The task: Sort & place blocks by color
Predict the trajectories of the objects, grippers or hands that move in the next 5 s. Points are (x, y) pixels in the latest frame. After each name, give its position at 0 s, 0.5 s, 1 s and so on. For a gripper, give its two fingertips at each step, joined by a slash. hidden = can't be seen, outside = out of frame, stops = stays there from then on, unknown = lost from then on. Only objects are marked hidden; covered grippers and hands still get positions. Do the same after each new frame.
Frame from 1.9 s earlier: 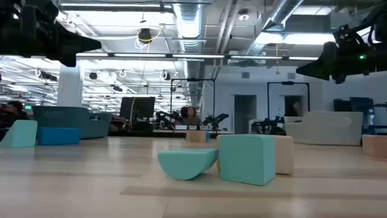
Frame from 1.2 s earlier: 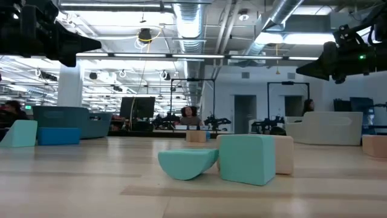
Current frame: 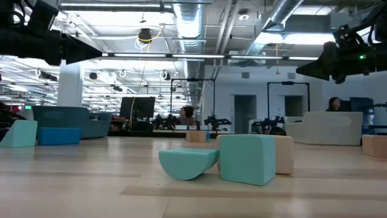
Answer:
blue half-cylinder block: (204, 136) (204, 136) (204, 136) (204, 136) (204, 136) (204, 136) (204, 136) (204, 136) (204, 136) (204, 136) (218, 136)
robot's left gripper: (101, 56)/(102, 56) (96, 58)/(96, 59) (104, 31)/(104, 31) (105, 20)/(105, 20) (123, 37)/(124, 37) (129, 58)/(129, 58) (127, 67)/(128, 67) (130, 71)/(134, 69) (185, 81)/(190, 78) (197, 125)/(202, 126) (188, 133)/(195, 134)
robot's right gripper: (297, 74)/(298, 74) (297, 74)/(298, 74) (297, 71)/(298, 72) (294, 71)/(295, 73) (258, 68)/(264, 73) (215, 104)/(217, 102) (200, 117)/(200, 113) (206, 105)/(210, 105) (223, 70)/(229, 75) (233, 72)/(240, 76) (235, 77)/(242, 80)

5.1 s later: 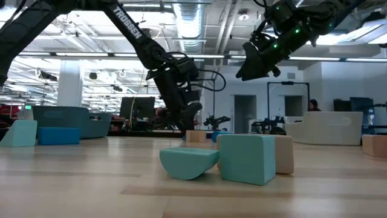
small blue block: (189, 136) (189, 136) (152, 128) (115, 121) (93, 116) hidden hidden hidden hidden hidden hidden
robot's left gripper: (186, 134)/(193, 135) (188, 138)/(191, 139) (156, 106)/(159, 108) (99, 100)/(104, 102) (85, 112)/(93, 114) (82, 116)/(91, 119) (117, 106)/(125, 107) (168, 76)/(174, 72) (207, 103)/(214, 100) (211, 124)/(219, 123) (214, 128)/(222, 126)
robot's right gripper: (235, 77)/(242, 80) (235, 76)/(241, 80) (235, 77)/(241, 80) (233, 75)/(238, 78) (234, 75)/(238, 77) (233, 75)/(236, 77) (230, 72)/(234, 74) (228, 64)/(231, 66) (235, 50)/(238, 53) stops

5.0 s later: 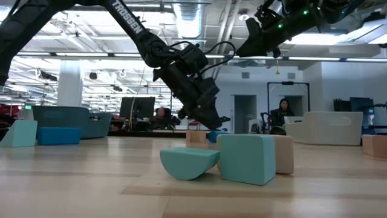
blue half-cylinder block: (219, 136) (217, 136) (217, 136) (216, 136) (215, 136) (205, 136) (196, 136) (196, 136) (197, 136) (196, 136) (195, 131)
tan block: (196, 136) (196, 136) (196, 136) (196, 136) (195, 136) (190, 136) stops
robot's left gripper: (214, 128)/(222, 126) (214, 120)/(222, 120) (212, 122)/(219, 122) (212, 121)/(220, 122) (211, 111)/(219, 111) (214, 129)/(224, 131) (200, 130)/(205, 134) (192, 124)/(197, 125) (196, 128)/(198, 129) (191, 134)/(191, 138) (185, 135)/(186, 137)

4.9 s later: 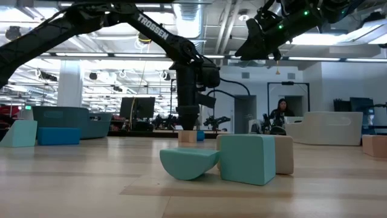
blue half-cylinder block: (197, 136) (189, 112) (141, 91) (110, 95) (91, 98) hidden hidden hidden hidden hidden hidden
robot's left gripper: (188, 136)/(188, 137) (180, 112)/(182, 113) (133, 92)/(135, 94) (92, 92)/(96, 94) (81, 106)/(87, 109) (77, 121)/(84, 126) (99, 109)/(108, 113) (116, 93)/(125, 96) (118, 98)/(127, 101) (120, 100)/(128, 104) (111, 87)/(119, 90)
robot's right gripper: (234, 55)/(241, 59) (233, 53)/(239, 57) (233, 53)/(238, 58) (232, 50)/(237, 55) (231, 49)/(236, 54) (230, 53)/(235, 58) (226, 103)/(233, 104) (228, 122)/(234, 120) (227, 120)/(234, 118) (226, 118)/(232, 117) (199, 96)/(205, 98)

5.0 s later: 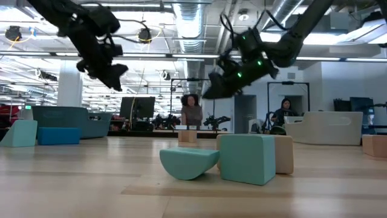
blue rectangular block: (59, 136) (59, 136) (59, 136) (56, 136) (53, 137) (50, 137) (58, 137) (67, 138) (74, 138) stops
robot's left gripper: (111, 87)/(119, 90) (113, 98)/(119, 96) (92, 90)/(101, 91) (88, 79)/(98, 81) (86, 76)/(97, 77) (86, 77)/(97, 78) (87, 77)/(97, 79) (87, 77)/(98, 79) (89, 77)/(99, 79) (90, 78)/(99, 80) (93, 76)/(100, 76)
robot's right gripper: (199, 96)/(205, 98) (163, 54)/(168, 59) (97, 70)/(106, 75) (58, 101)/(67, 102) (66, 123)/(74, 122) (66, 135)/(72, 134) (73, 122)/(77, 124) (58, 119)/(63, 118) (65, 141)/(70, 141) (78, 144)/(82, 145) (75, 146)/(82, 146)

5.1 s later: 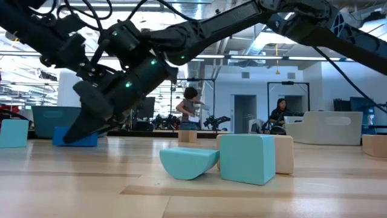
blue rectangular block: (76, 137) (101, 111) (126, 86) (133, 84) (131, 83) (131, 84) (131, 84) (132, 85) (134, 92) (133, 94) (127, 91)
robot's left gripper: (92, 77)/(99, 76) (90, 84)/(95, 85) (114, 97)/(114, 99) (125, 87)/(121, 88) (125, 85)/(121, 85) (125, 85)/(121, 85) (126, 84)/(121, 84) (127, 83)/(122, 82) (133, 91)/(128, 90) (132, 94)/(130, 95) (126, 95)/(128, 97)
robot's right gripper: (74, 149)/(81, 149) (109, 110)/(115, 112) (124, 83)/(128, 87) (124, 86)/(128, 88) (121, 84)/(125, 86) (121, 85)/(125, 87) (122, 85)/(126, 87) (122, 86)/(126, 88) (124, 91)/(128, 92) (127, 96)/(132, 97) (157, 115)/(167, 112)

